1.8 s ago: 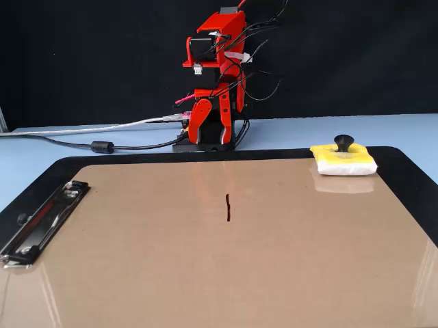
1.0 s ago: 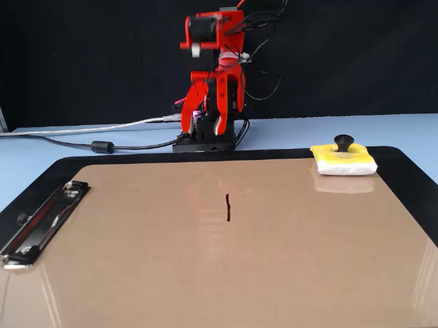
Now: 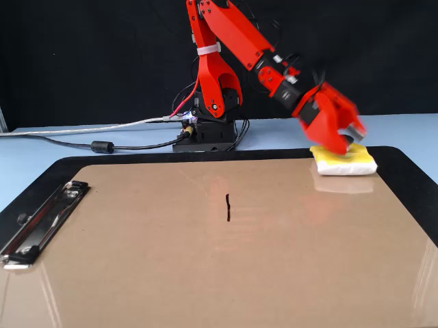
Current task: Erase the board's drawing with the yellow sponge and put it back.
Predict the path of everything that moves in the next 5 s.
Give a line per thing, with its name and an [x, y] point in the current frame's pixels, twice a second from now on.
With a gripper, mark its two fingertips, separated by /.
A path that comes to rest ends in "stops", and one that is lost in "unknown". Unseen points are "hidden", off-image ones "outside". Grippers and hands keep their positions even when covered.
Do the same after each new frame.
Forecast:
yellow sponge with black knob: [344, 159] [343, 159] [344, 159] [315, 150] [235, 157] [231, 176] [230, 204] [225, 191] [224, 182] [225, 221] [225, 163]
red robot gripper: [344, 153]/[361, 139] [342, 155]/[357, 141] [345, 160]/[355, 148] [317, 150]/[332, 140] [223, 155]/[246, 152] [220, 174]/[242, 172] [217, 202]/[242, 201] [212, 188]/[236, 187] [212, 180]/[234, 180] [209, 218]/[236, 217] [211, 159]/[235, 158]

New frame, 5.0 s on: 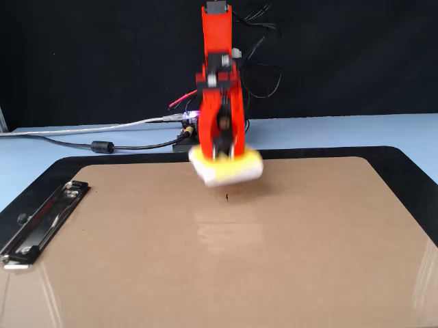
yellow sponge with black knob: [225, 163] [230, 166] [230, 172] [220, 185] [222, 181] [224, 187] [227, 194] [227, 191] [227, 185] [226, 181] [227, 174]
red robot gripper: [211, 159]/[235, 158] [218, 164]/[240, 162] [218, 169]/[240, 168] [206, 184]/[229, 182] [209, 179]/[231, 178] [212, 185]/[235, 184] [213, 193]/[237, 191] [214, 189]/[237, 188] [214, 183]/[236, 181] [214, 179]/[236, 178] [213, 171]/[236, 170]

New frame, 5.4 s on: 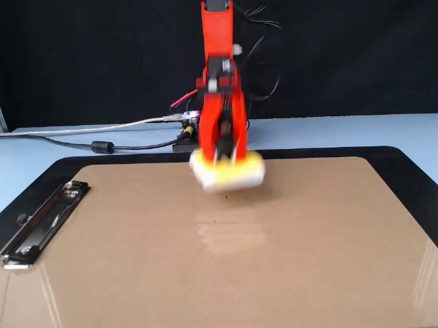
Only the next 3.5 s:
yellow sponge with black knob: [227, 168] [284, 153] [340, 138] [350, 144] [348, 156] stops
red robot gripper: [212, 163]/[236, 162] [277, 150]/[293, 144] [343, 137]/[351, 126] [356, 126]/[365, 117] [357, 117]/[368, 111] [259, 125]/[286, 122] [207, 133]/[239, 132] [202, 139]/[231, 139]

